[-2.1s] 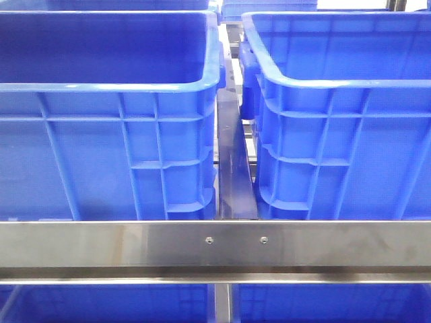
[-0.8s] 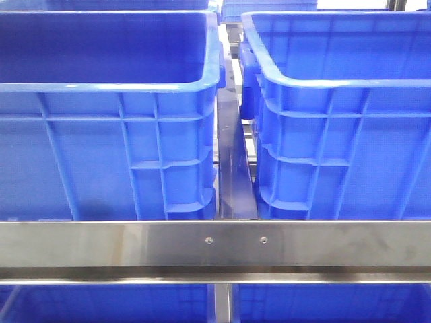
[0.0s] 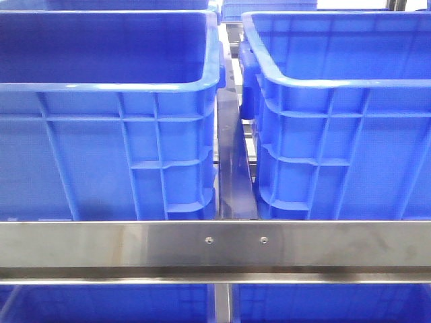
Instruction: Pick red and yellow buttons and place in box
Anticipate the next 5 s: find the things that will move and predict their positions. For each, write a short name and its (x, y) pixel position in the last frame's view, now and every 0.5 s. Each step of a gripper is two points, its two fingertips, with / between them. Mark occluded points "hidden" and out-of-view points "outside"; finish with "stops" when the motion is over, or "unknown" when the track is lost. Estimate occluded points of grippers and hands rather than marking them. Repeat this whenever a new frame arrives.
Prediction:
left gripper: outside outside (7, 25)/(63, 18) (67, 83)/(118, 82) (76, 117)/(119, 115) (88, 126)/(111, 122) (88, 97)/(108, 87) outside outside outside outside

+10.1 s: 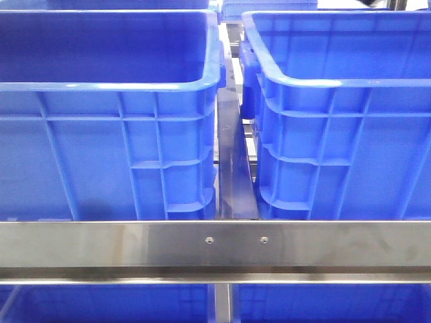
right gripper: outside outside (346, 87)/(368, 90) (342, 89)/(373, 91) (334, 91)/(380, 93) (358, 31)/(407, 32) outside outside outside outside outside

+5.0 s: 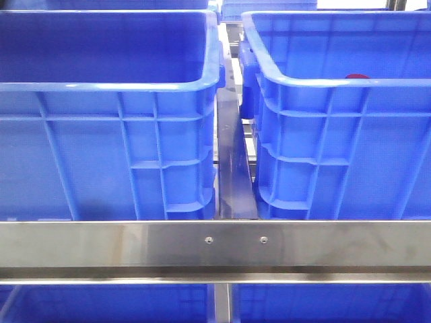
yellow push button: hidden hidden hidden hidden hidden (51, 35) hidden hidden hidden hidden (344, 5)
left gripper: outside (17, 79)/(66, 75) (21, 108)/(73, 104) (22, 123)/(59, 119) (27, 126)/(51, 121) (26, 84)/(48, 75) outside outside outside outside outside

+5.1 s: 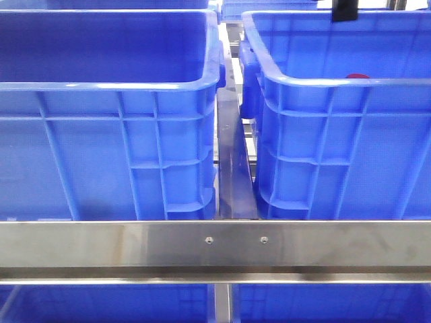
yellow push button: (344, 5) (358, 6) (372, 6) (384, 6) (385, 5) hidden (426, 32) (424, 57) (421, 79) (419, 85) hidden
right gripper: outside outside outside outside outside outside outside (415, 73)/(430, 75) (411, 79)/(430, 82) (405, 87)/(430, 90) (396, 94)/(430, 97)

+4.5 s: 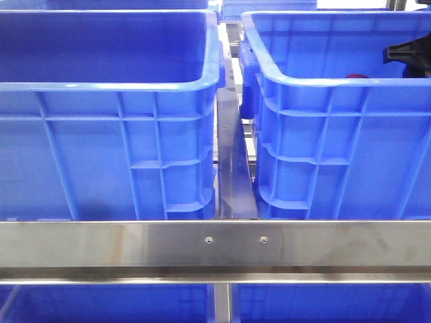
right gripper: (405, 87)/(430, 90) (396, 94)/(430, 97) (397, 85)/(430, 87) outside outside outside outside outside outside outside outside

